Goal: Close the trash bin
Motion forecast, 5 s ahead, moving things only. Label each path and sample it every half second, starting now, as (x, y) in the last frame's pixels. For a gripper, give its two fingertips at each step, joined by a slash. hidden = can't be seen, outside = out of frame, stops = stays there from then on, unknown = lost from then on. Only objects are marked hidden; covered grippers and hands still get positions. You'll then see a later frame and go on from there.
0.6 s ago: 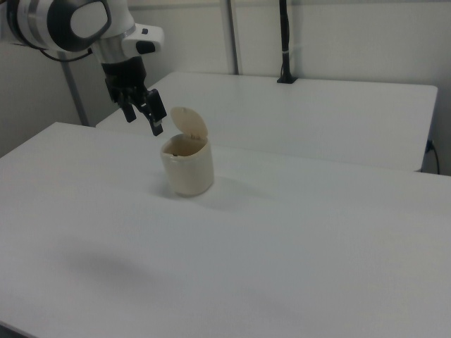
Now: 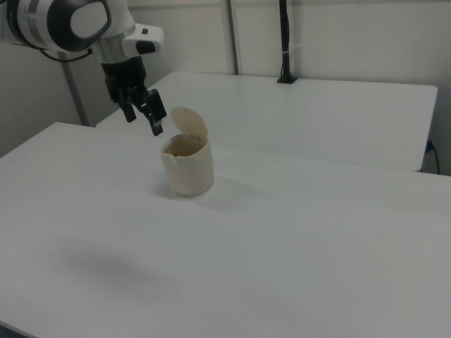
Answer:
cream trash bin lid: (190, 123) (190, 123) (190, 123) (190, 123) (190, 123) (190, 123) (190, 123) (190, 123) (190, 123) (189, 126) (187, 134)
gripper: (158, 132)/(134, 121) (157, 135)/(132, 124) (168, 129)/(141, 119) (180, 105)/(160, 95) (174, 89)/(169, 84) (182, 82)/(182, 82) (184, 94)/(184, 93) (192, 103)/(192, 102) (192, 104)/(192, 104) (191, 110)/(191, 109) (183, 129)/(183, 128)

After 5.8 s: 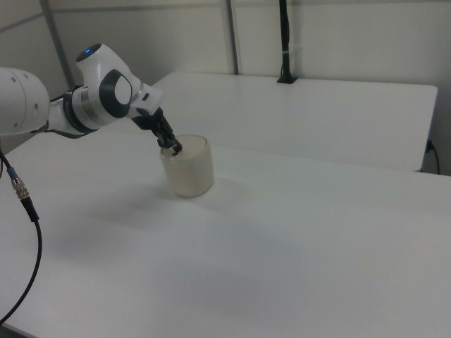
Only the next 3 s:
gripper: (180, 149)/(180, 149) (179, 149)/(179, 148) (173, 129)/(173, 128) (150, 126)/(149, 125) (149, 130)/(132, 118) (165, 132)/(140, 124) (167, 130)/(141, 123)

